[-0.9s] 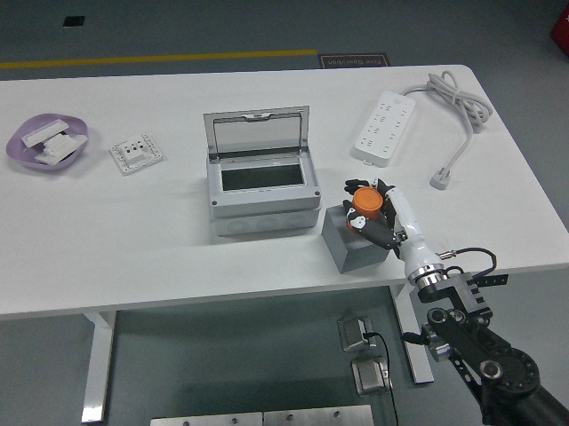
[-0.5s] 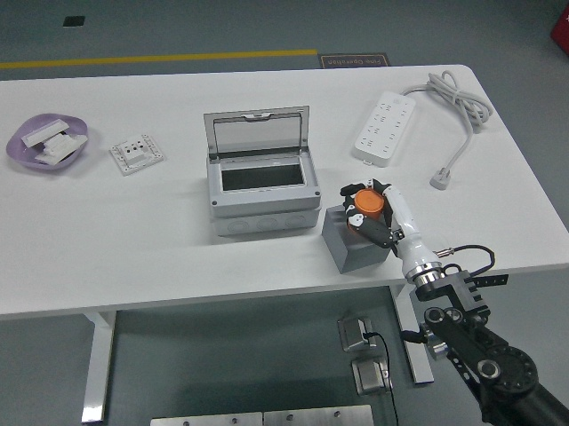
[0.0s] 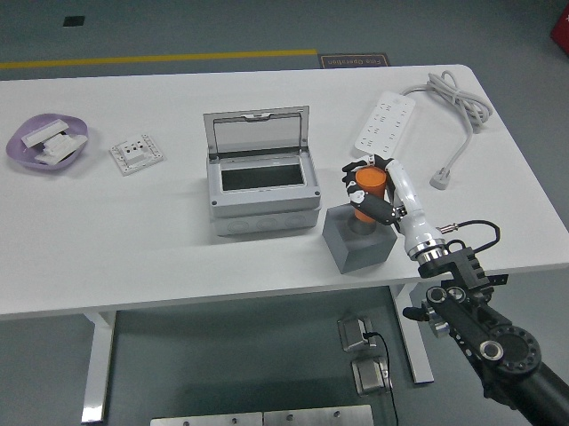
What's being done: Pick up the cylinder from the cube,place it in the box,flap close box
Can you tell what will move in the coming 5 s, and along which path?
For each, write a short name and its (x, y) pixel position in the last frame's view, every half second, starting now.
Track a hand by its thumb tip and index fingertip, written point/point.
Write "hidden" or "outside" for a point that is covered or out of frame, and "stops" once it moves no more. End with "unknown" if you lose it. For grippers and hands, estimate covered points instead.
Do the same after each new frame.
orange cylinder: (369, 194) (303, 162) (277, 142) (284, 145) (286, 150) (271, 170) (266, 180) (262, 185) stops
transparent box lid: (257, 131) (257, 131) (257, 131) (257, 131) (257, 131) (257, 131) (257, 131) (257, 131) (257, 131) (257, 135) (258, 146)
white and black robot hand: (349, 181)/(343, 170) (279, 169)/(269, 156) (250, 148)/(241, 141) (258, 150)/(250, 146) (260, 156)/(252, 150) (252, 167)/(244, 115) (232, 152)/(225, 91) (241, 126)/(242, 63) (273, 124)/(278, 72) (272, 144)/(273, 96) (264, 168)/(261, 119)
human hand on the left: outside outside outside (87, 64)/(85, 74) (132, 62)/(131, 67) (122, 61)/(122, 67) (121, 62)/(121, 69) (121, 63)/(121, 70) (122, 63)/(122, 70) (123, 62)/(122, 70) (123, 53)/(121, 59)
human hand on the right: outside outside outside (239, 55)/(248, 64) (251, 90)/(252, 102) (243, 122)/(252, 146) stops

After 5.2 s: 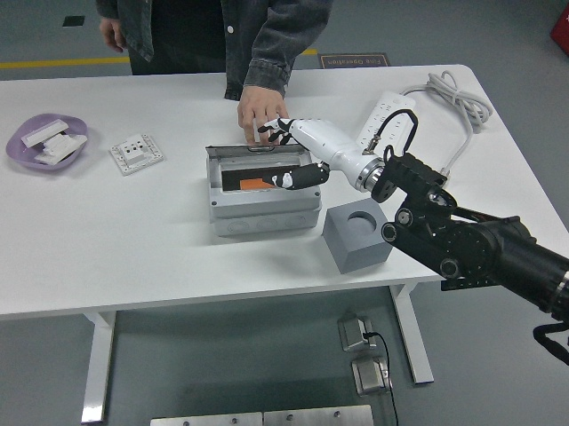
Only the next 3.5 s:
transparent box lid: (258, 152) (260, 170) stops
white and black robot hand: (262, 179)/(258, 130) (260, 197)/(255, 149) (308, 178)/(310, 131) (357, 133)/(376, 82) (398, 155)/(420, 117) (418, 150)/(436, 118) (423, 141)/(441, 112) (445, 130)/(462, 101)
human hand on the left: (124, 46)/(120, 51) (73, 25)/(69, 28) outside outside outside outside outside outside

